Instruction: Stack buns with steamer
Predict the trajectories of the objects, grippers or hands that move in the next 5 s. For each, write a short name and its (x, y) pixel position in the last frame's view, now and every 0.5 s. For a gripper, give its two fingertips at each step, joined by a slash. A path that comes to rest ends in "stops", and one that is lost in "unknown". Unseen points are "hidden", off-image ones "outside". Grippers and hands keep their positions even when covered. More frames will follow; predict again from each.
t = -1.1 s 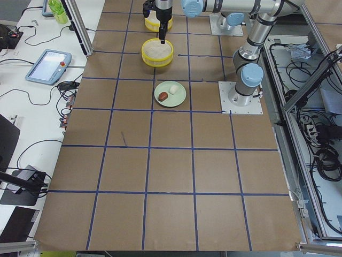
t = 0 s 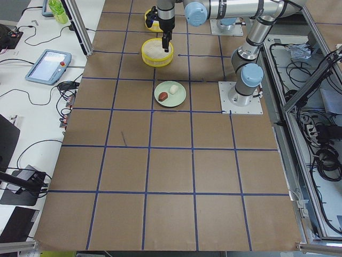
white bun: (174, 89) (174, 89) (174, 89) (171, 87) (166, 82) (162, 54) (152, 48) (148, 49) (148, 49) hidden hidden
yellow steamer tier: (159, 20) (159, 20) (159, 20) (159, 19) (159, 18) (159, 6) (158, 1) (156, 10) (153, 26) (154, 33) (155, 39)
right gripper: (167, 52)/(164, 48) (168, 77)/(165, 75) (169, 87)/(165, 85) (168, 88)/(164, 86) (166, 81)/(162, 78) (162, 52)/(160, 50) (161, 46)/(160, 43) (161, 66)/(160, 62) (162, 96)/(161, 92) (161, 96)/(160, 92) (159, 94)/(158, 91)
left gripper: outside outside (160, 12)/(159, 9) (160, 12)/(159, 9) (160, 10)/(159, 8) outside outside outside (154, 17)/(153, 14) (155, 23)/(154, 21) (156, 31)/(155, 28)

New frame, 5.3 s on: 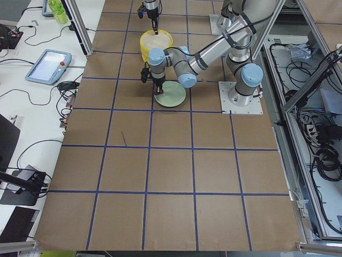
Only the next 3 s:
brown bun: (158, 92) (156, 70) (153, 49) (153, 40) (156, 43) stops
right gripper: (159, 94)/(158, 90) (157, 72)/(156, 69) (154, 51)/(155, 47) (153, 41)/(154, 38) (151, 42)/(153, 39) (157, 45)/(157, 41) (164, 48)/(162, 44)

